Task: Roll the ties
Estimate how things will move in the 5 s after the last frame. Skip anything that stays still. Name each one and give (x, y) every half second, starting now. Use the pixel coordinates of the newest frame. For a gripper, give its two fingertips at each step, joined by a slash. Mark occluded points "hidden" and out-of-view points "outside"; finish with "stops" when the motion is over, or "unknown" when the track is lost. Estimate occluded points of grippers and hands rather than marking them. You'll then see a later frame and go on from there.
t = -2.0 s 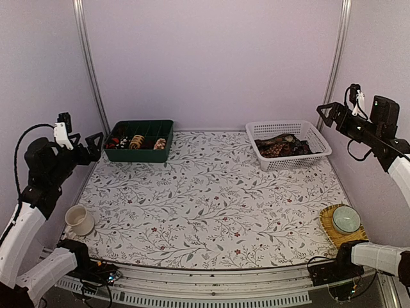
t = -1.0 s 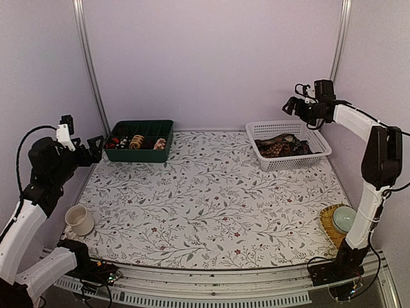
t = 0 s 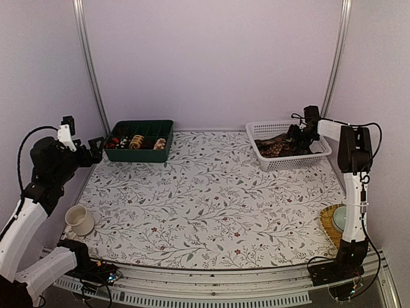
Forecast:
dark floral tie: (293, 147) (293, 147) (293, 147) (293, 147) (293, 147) (293, 145) (293, 136) (296, 120) (300, 99) (299, 98) (291, 126)
olive-brown patterned tie: (274, 141) (274, 141) (274, 141) (274, 141) (274, 141) (273, 138) (275, 127) (284, 108) (294, 86) (292, 87) (281, 117)
robot's left gripper: (81, 141)/(103, 139) (81, 142)/(104, 140) (82, 143)/(104, 140) (81, 143)/(103, 140) (81, 143)/(103, 140) (81, 143)/(103, 140) (81, 143)/(103, 140) (86, 142)/(107, 140) (93, 142)/(113, 142) (99, 143)/(118, 145) (109, 142)/(128, 147)
robot's right gripper: (285, 136)/(297, 144) (285, 135)/(297, 143) (285, 137)/(297, 144) (284, 136)/(295, 142) (289, 138)/(290, 139) (284, 134)/(284, 134) (285, 112)/(285, 113) (297, 72)/(298, 72) (307, 39)/(308, 39) (309, 31)/(310, 31) (295, 81)/(307, 87)

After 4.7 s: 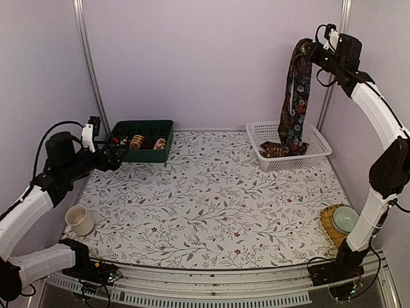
dark floral tie: (297, 103) (286, 147) (286, 147) (286, 147) (286, 147) (286, 147) (290, 132) (295, 110) (285, 84) (273, 80) (275, 80)
olive-brown patterned tie: (290, 93) (272, 140) stops
robot's left gripper: (110, 144)/(129, 147) (109, 142)/(128, 147) (107, 143)/(127, 147) (107, 143)/(127, 148) (107, 143)/(126, 147) (106, 142)/(126, 147) (106, 142)/(126, 147) (111, 143)/(130, 148) (152, 134)/(171, 146) (218, 117)/(230, 139) (255, 133)/(260, 158)
robot's right gripper: (305, 46)/(306, 47) (295, 79)/(309, 87) (278, 110)/(292, 118) (279, 127)/(291, 134) (280, 136)/(292, 143) (283, 142)/(288, 144) (287, 131)/(288, 132) (304, 62)/(305, 62) (309, 12)/(309, 13) outside (288, 1)/(287, 2)

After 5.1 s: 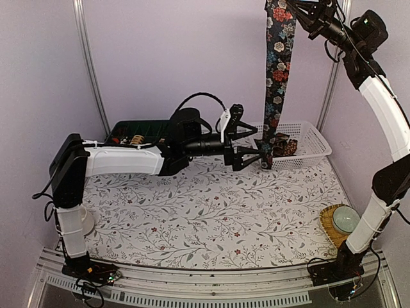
dark floral tie: (277, 74) (270, 86) (273, 83) (230, 111) (211, 150) (192, 189) (185, 196) (180, 197) (179, 198) (183, 201) (196, 207)
robot's left gripper: (257, 131)/(265, 153) (255, 124)/(267, 145) (268, 151)/(268, 151) (197, 133)/(197, 133) (149, 168)/(149, 169) (141, 182)/(141, 182) (145, 170)/(158, 194) (122, 157)/(144, 176) (121, 155)/(143, 173) (118, 151)/(141, 168) (122, 152)/(144, 170)
robot's right gripper: (287, 1)/(286, 2) (285, 0)/(284, 1) outside/(284, 0) (265, 52)/(264, 55) (281, 111)/(290, 122) (271, 137)/(286, 142) (198, 154)/(222, 149) (185, 171)/(206, 164) (199, 171)/(201, 170) (221, 179)/(221, 179) (257, 185)/(257, 186)

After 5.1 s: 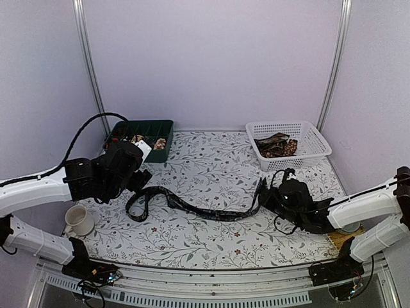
dark floral tie: (199, 209) (206, 210) (206, 210) (208, 212) (215, 215) (217, 215) (220, 215) (223, 215) (220, 212) stops
robot's left gripper: (123, 153)/(145, 171) (129, 154)/(149, 174) (133, 168)/(154, 184) (143, 195)/(159, 209) (137, 187)/(154, 203) (139, 186)/(154, 205) (145, 195)/(150, 202) (149, 182)/(149, 182) (140, 165)/(141, 167) (133, 162)/(142, 178) (120, 170)/(131, 193)
robot's right gripper: (262, 192)/(263, 192) (276, 195)/(284, 204) (239, 168)/(255, 173) (246, 201)/(259, 206) (258, 215)/(267, 218) (263, 220)/(270, 223) (272, 215)/(279, 218) (279, 201)/(285, 205) (269, 190)/(275, 194) (263, 212)/(269, 215) (269, 216)/(276, 219)

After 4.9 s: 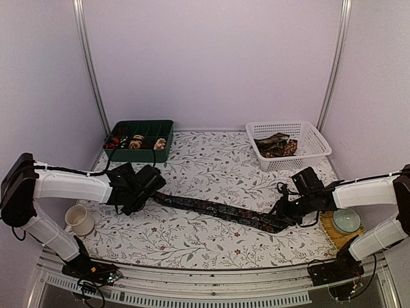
dark floral tie: (218, 210) (219, 209) (217, 208) (215, 206) (215, 200) (237, 194) (241, 194) (240, 195) (237, 195) (233, 195) (231, 195)
robot's left gripper: (121, 168)/(132, 191) (110, 170)/(125, 191) (110, 169)/(130, 186) (117, 171)/(135, 189) (114, 152)/(135, 169) (122, 157)/(144, 169) (136, 181)/(153, 187) (145, 187)/(152, 190) (148, 175)/(150, 176) (138, 174)/(140, 176) (131, 182)/(143, 185)
robot's right gripper: (268, 216)/(275, 220) (283, 199)/(292, 204) (265, 188)/(274, 191) (260, 217)/(269, 220) (268, 202)/(279, 206) (297, 189)/(307, 196) (278, 168)/(290, 174) (259, 166)/(271, 170) (219, 176)/(230, 179) (205, 184)/(215, 189) (206, 188)/(216, 194)

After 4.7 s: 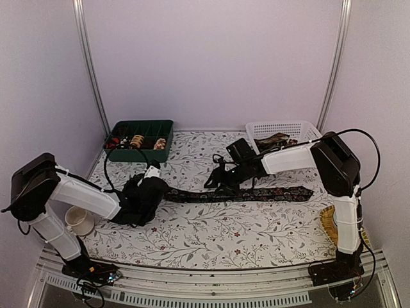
robot's left gripper: (135, 177)/(139, 178) (134, 191)/(150, 198) (112, 179)/(141, 181) (106, 169)/(131, 158) (126, 190)/(145, 177) (134, 196)/(150, 182) (137, 197)/(151, 184) (141, 198)/(150, 190) (142, 195)/(143, 194) (142, 184)/(144, 184) (131, 188)/(141, 188)
robot's right gripper: (205, 187)/(215, 192) (206, 188)/(216, 194) (206, 188)/(216, 194) (206, 187)/(217, 193) (212, 187)/(225, 191) (229, 167)/(245, 170) (260, 179)/(276, 184) (269, 188)/(283, 194) (270, 190)/(284, 197) (264, 179)/(277, 188) (259, 169)/(271, 179)

